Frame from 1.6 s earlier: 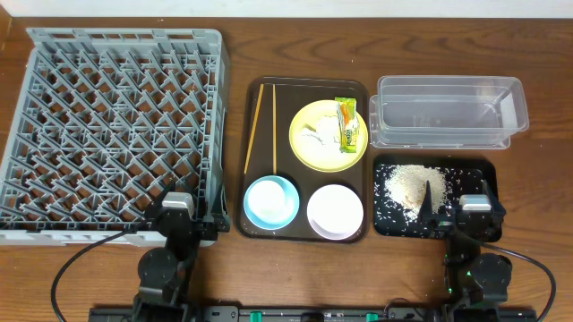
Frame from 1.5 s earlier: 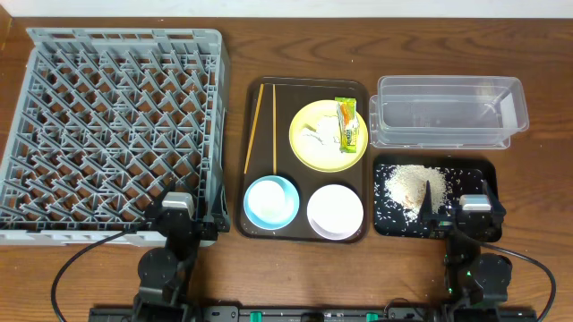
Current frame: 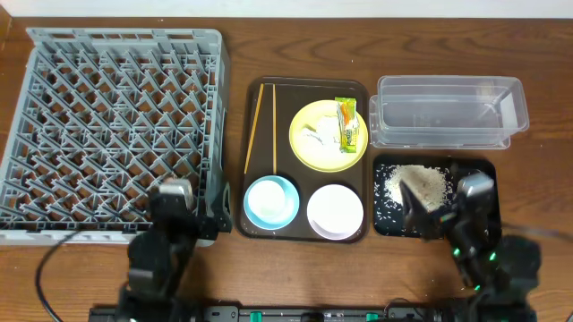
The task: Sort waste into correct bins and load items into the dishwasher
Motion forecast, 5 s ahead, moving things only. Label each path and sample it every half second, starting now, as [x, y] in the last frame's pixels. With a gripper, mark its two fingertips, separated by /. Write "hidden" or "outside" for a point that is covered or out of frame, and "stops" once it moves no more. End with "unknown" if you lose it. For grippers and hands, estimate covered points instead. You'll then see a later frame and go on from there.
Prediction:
crumpled white napkin: [321, 133] [321, 133] [321, 133] [321, 133] [330, 104] hidden hidden [424, 112] hidden hidden [423, 111]
green and orange snack wrapper: [347, 124] [347, 124] hidden [347, 124] [345, 128] [344, 129] [344, 129] hidden hidden [365, 100] [444, 121]
left gripper: [176, 177]/[227, 183] [220, 161]/[236, 174] [238, 157]/[238, 173] stops
right gripper: [401, 182]/[453, 164] [384, 133]/[401, 118] [334, 135]/[335, 116] [317, 147]/[317, 127] [332, 116]/[331, 103] [349, 114]/[349, 99] [367, 122]/[367, 102] [352, 134]/[360, 122] [347, 129]/[357, 124] [363, 111]/[368, 107] [430, 118]/[433, 112]

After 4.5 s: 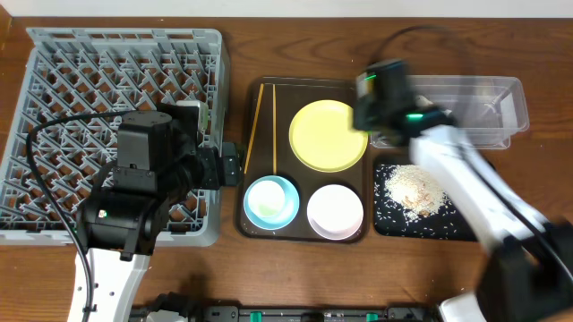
green and orange snack wrapper: [365, 100] [444, 121] hidden [441, 117] [441, 117] [441, 117] [441, 117] [441, 117] [441, 117] [441, 117] hidden
white cup: [267, 199] [267, 199] [267, 199] [267, 199] [268, 199] [270, 199] [270, 199] [270, 199] [270, 199] [270, 199] [278, 170]
pale pink bowl: [335, 212] [335, 212] [335, 212] [335, 212] [341, 198] [346, 189] [348, 189] [347, 190] stops
left gripper: [238, 157]/[238, 174] [238, 157]/[238, 174] [238, 157]/[238, 174] [238, 157]/[238, 174] [238, 157]/[238, 174] [238, 157]/[238, 174] [238, 157]/[238, 174] [239, 159]/[239, 175] [240, 161]/[240, 176] [206, 152]/[209, 168] [227, 144]/[228, 155]
right gripper: [363, 111]/[368, 107] [430, 118]/[433, 112] [382, 134]/[383, 120] [318, 198]/[334, 191] [316, 202]/[329, 194] [316, 201]/[328, 193] [317, 199]/[329, 192] [311, 199]/[322, 191] [299, 199]/[311, 191] [286, 196]/[298, 189] [293, 164]/[302, 161]

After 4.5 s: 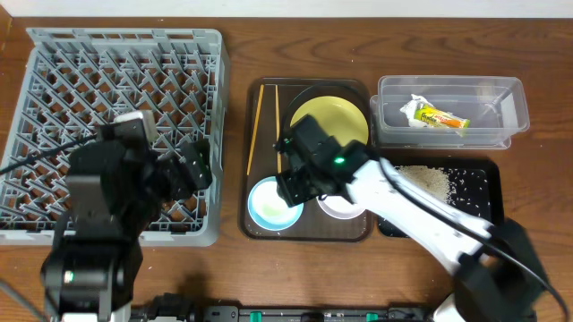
white cup: [270, 199] [279, 168] [287, 137] [284, 131] [274, 136] [269, 139] [266, 131] [217, 148] [145, 179] [94, 202] [100, 207]
left gripper: [204, 153]/[209, 169] [229, 143]/[229, 154] [253, 134]/[249, 140] [263, 133]/[258, 137] [265, 137]/[260, 141] [265, 139]/[261, 143] [261, 131]/[258, 136] [215, 148]/[215, 152] [149, 177]/[154, 180] [99, 197]/[109, 199] [109, 172]/[119, 177]
right gripper: [284, 197]/[296, 189] [294, 162]/[302, 159] [304, 126]/[308, 130] [301, 118]/[304, 123] [292, 123]/[296, 128] [288, 126]/[293, 131] [300, 112]/[309, 105] [302, 125]/[312, 114] [296, 154]/[306, 148] [292, 176]/[301, 173] [292, 175]/[301, 172]

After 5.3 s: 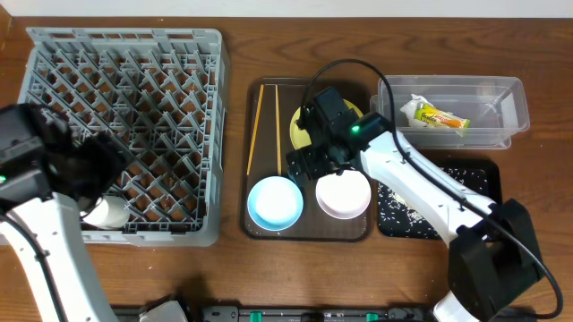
left gripper: [116, 153]/[128, 161] [191, 152]/[200, 158] [217, 158]/[225, 160] [224, 160]/[232, 161] stops
right gripper: [292, 174]/[301, 171] [307, 156]/[317, 152] [302, 160]/[312, 156] [329, 136]/[339, 140] [366, 151]/[393, 150] [397, 187]/[450, 174] [396, 191]/[450, 177] [393, 199]/[443, 182] [387, 221]/[428, 202] [390, 214]/[434, 197] [413, 184]/[470, 176]

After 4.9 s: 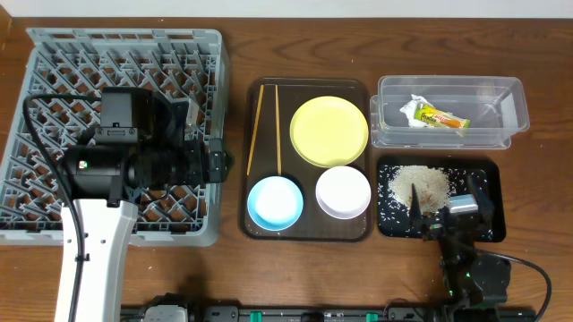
wooden chopstick: [278, 130] [278, 130] [278, 130] [278, 130] [278, 131] [238, 125] [208, 121] hidden hidden hidden hidden
wooden chopstick: [255, 130] [255, 130] [255, 130] [255, 130] [255, 130] [255, 130] [255, 130] [255, 130] [260, 131] [265, 135] [240, 141]
left gripper: [226, 160]/[234, 161] [235, 155]/[245, 157] [266, 136]/[282, 139] [272, 132]/[285, 134] [275, 135]/[280, 136] [235, 127]/[240, 128] [213, 123]/[222, 123] [236, 128]/[251, 130] [258, 134]/[270, 137] [265, 137]/[271, 138] [252, 138]/[263, 140]

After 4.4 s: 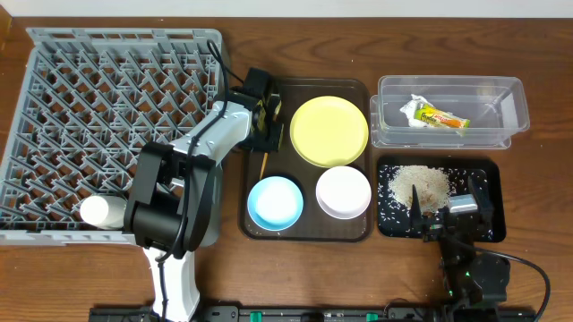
wooden chopstick: [270, 133] [245, 140] [220, 147] [200, 152] stops
pale pink bowl: [343, 192] [343, 192] [343, 192] [343, 192] [343, 192] [343, 192] [347, 193] [349, 197] [307, 171] [238, 126] [168, 81]
left gripper: [268, 137]/[272, 138] [255, 138]/[264, 140] [241, 139]/[256, 142] [239, 145]/[257, 148] [276, 167]/[293, 170] [308, 187]/[322, 186] [320, 194]/[329, 190] [322, 191]/[329, 190] [288, 161]/[294, 162] [231, 113]/[237, 115] [174, 65]/[180, 68]

